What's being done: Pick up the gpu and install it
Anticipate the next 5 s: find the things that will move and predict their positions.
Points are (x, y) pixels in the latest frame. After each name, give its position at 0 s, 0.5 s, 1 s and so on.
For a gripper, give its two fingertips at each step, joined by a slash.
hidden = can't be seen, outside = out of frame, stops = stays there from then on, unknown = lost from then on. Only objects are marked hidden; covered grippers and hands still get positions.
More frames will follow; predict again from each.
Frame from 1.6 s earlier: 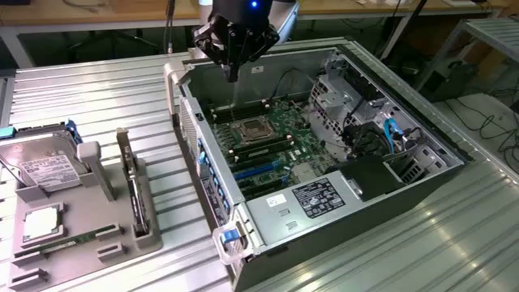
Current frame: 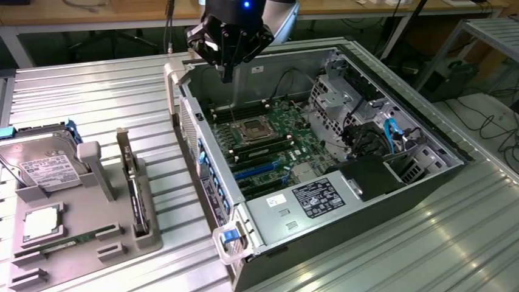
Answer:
gripper: (227, 79)/(226, 79) (226, 79)/(225, 79) (224, 80)/(224, 80) (223, 80)/(222, 80) (221, 80)/(221, 80) (220, 80)/(220, 80) (219, 80)/(219, 80) (218, 81)/(217, 81) stops

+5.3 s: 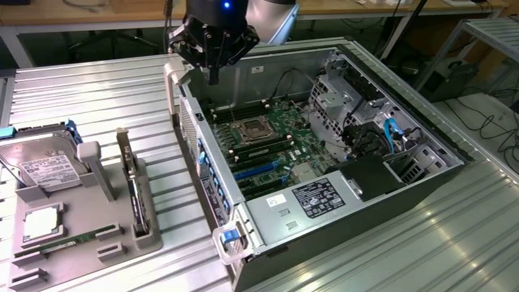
gripper: (213, 81)/(213, 81) (211, 81)/(211, 82) (210, 82)/(210, 82) (209, 82)/(208, 82) (207, 82)/(207, 82) (206, 82)/(205, 82) (204, 83)/(204, 83) (203, 83)/(202, 83) (201, 83)/(201, 83) stops

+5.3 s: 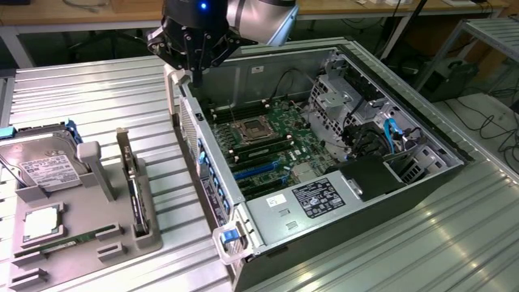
gripper: (197, 84)/(197, 84) (196, 84)/(196, 84) (194, 84)/(194, 84) (193, 84)/(192, 84) (191, 85)/(191, 85) (189, 86)/(189, 86) (187, 90)/(186, 90) (184, 94)/(184, 95) (181, 100)/(180, 100) (178, 104)/(177, 104) (174, 109)/(174, 109)

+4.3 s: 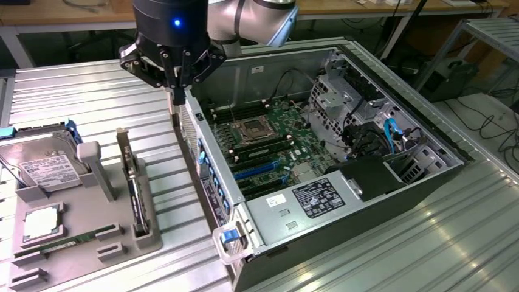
gripper: (179, 102)/(178, 103) (176, 107)/(175, 107) (172, 111)/(172, 111) (169, 116)/(168, 116) (165, 120)/(164, 120) (160, 125)/(159, 125) (154, 128)/(154, 128) (149, 127)/(149, 127) (146, 128)/(145, 128) (136, 132)/(135, 132) (121, 135)/(121, 135)

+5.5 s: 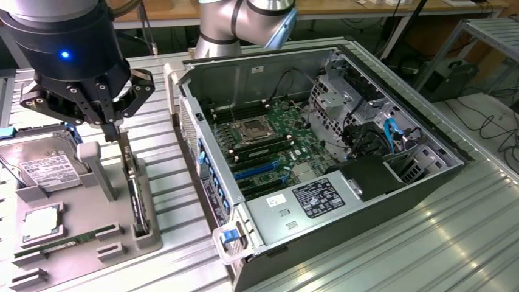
gripper: (115, 137)/(114, 137) (115, 137)/(114, 137) (115, 137)/(114, 137) (119, 136)/(111, 137) (128, 134)/(100, 139) (134, 132)/(93, 139) (134, 133)/(93, 141) (135, 138)/(94, 147) (135, 144)/(94, 154) (135, 150)/(95, 159) (137, 155)/(98, 164)

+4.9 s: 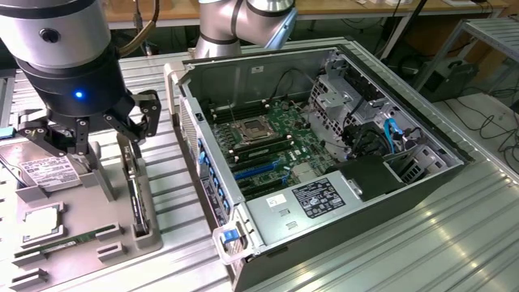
gripper: (137, 154)/(97, 163) (138, 158)/(99, 167) (139, 161)/(101, 171) (140, 165)/(103, 175) (141, 169)/(104, 178) (142, 172)/(106, 182) (143, 176)/(108, 186) (144, 179)/(110, 189) (145, 182)/(112, 192) stops

